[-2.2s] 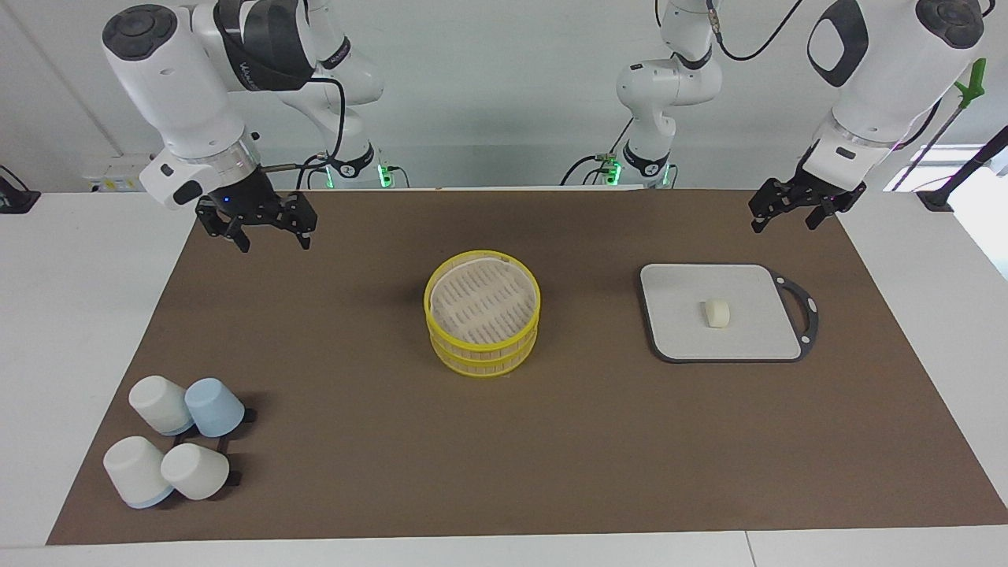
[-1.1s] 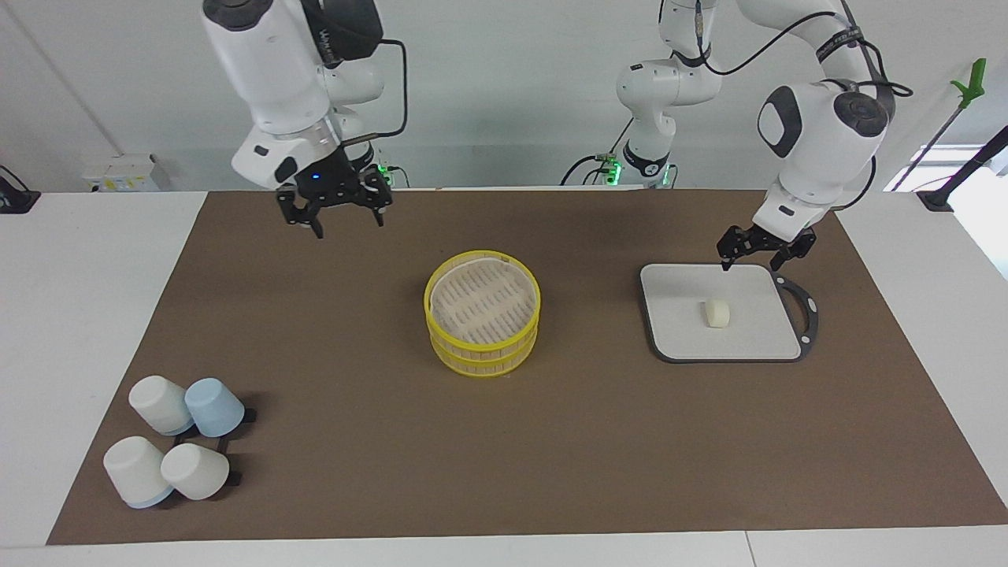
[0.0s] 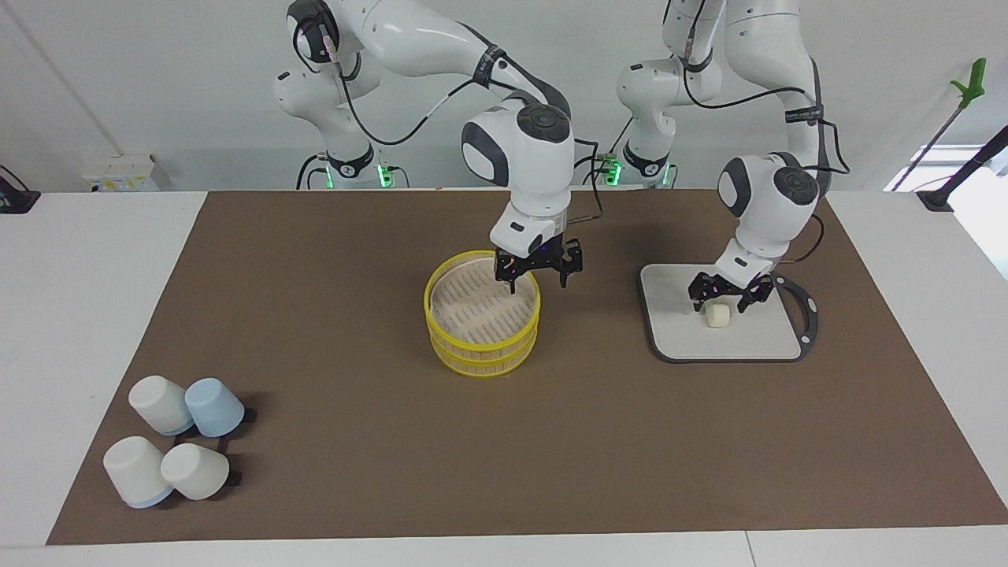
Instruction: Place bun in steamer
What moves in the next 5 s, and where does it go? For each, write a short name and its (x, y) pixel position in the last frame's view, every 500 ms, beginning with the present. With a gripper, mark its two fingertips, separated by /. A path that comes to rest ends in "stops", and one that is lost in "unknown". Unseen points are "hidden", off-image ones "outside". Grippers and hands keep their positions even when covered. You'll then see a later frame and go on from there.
small white bun: (717, 313) (717, 314) (719, 318) (722, 313) (723, 308) (701, 304) (635, 299) (533, 295) (492, 315) (490, 322) (488, 323)
yellow-rimmed bamboo steamer lid: (482, 302) (482, 302) (482, 302) (482, 302) (475, 303) (445, 307) (393, 320) (325, 340) stops
robot's left gripper: (698, 309)/(738, 310) (704, 312)/(726, 313) (710, 313)/(721, 314) (717, 313)/(726, 313) (717, 302)/(726, 302) (709, 301)/(718, 301) (626, 292)/(635, 291) (524, 294)/(533, 293) (483, 315)/(493, 315) (476, 321)/(502, 320) (509, 305)/(554, 299)
robot's right gripper: (514, 292)/(560, 287) (519, 299)/(554, 294) (526, 295)/(551, 291) (533, 295)/(541, 293) (534, 295)/(538, 295) (506, 291)/(510, 290) (445, 304)/(450, 303) (391, 315)/(396, 313) stops

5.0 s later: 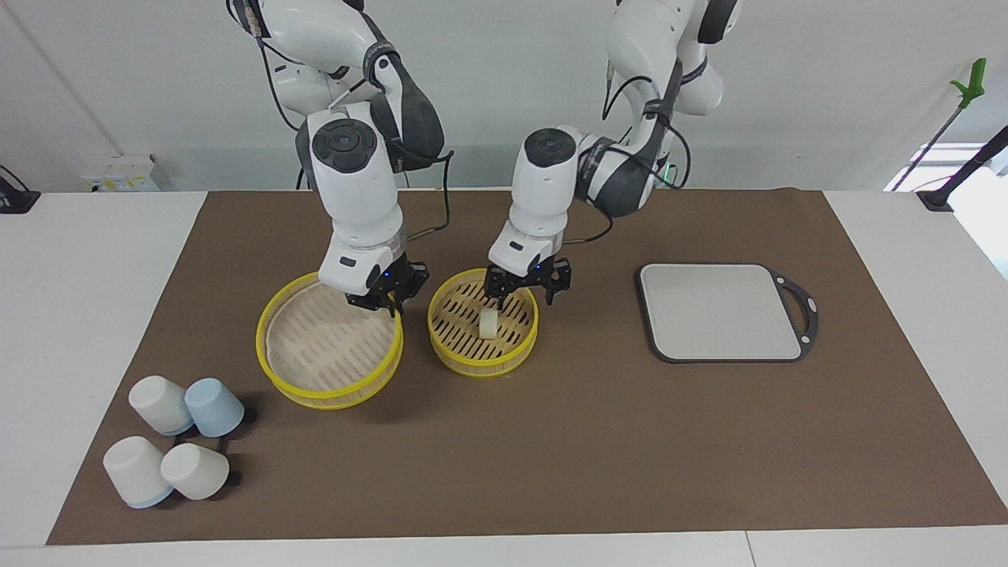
yellow-rimmed bamboo steamer lid: (329, 339) (339, 337) (410, 318) (461, 314) (483, 312) (493, 306) (491, 305) (490, 304) stops
robot's left gripper: (502, 308)/(547, 303) (632, 279)/(680, 270) (750, 247)/(801, 240) (740, 241)/(789, 236) (748, 225)/(797, 222) stops
robot's right gripper: (394, 314)/(398, 312) (402, 312)/(407, 310) (472, 296)/(476, 295) (517, 296)/(521, 295) (531, 300)/(536, 298) (544, 292)/(548, 290) (542, 292)/(546, 291) (540, 293)/(544, 291) stops

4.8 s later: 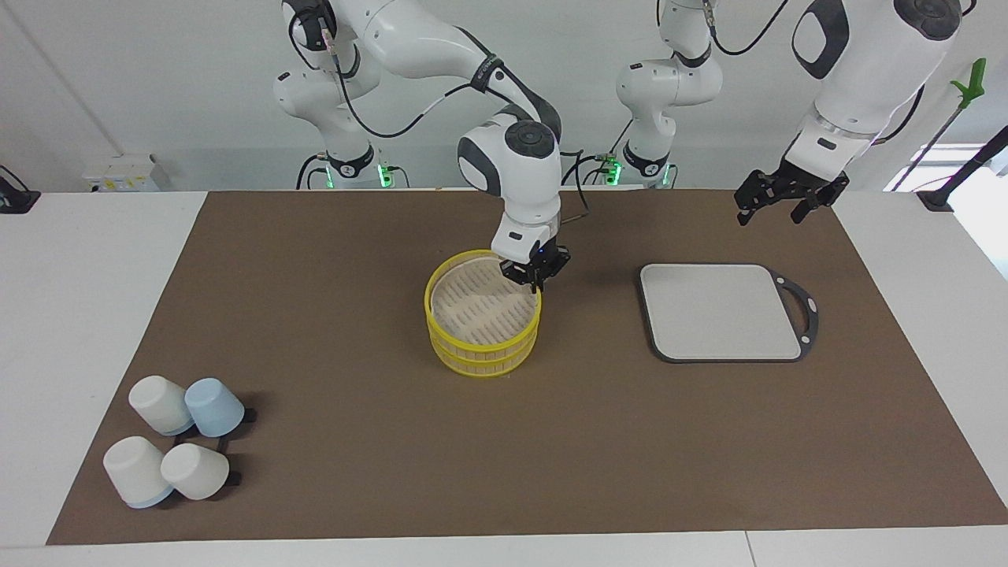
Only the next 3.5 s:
robot's right gripper: (534, 292)/(538, 291) (524, 293)/(546, 288) (507, 294)/(550, 283) (438, 281)/(488, 273) (298, 282)/(354, 277) (281, 277)/(338, 273) (269, 237)/(325, 233) (272, 248)/(327, 242)

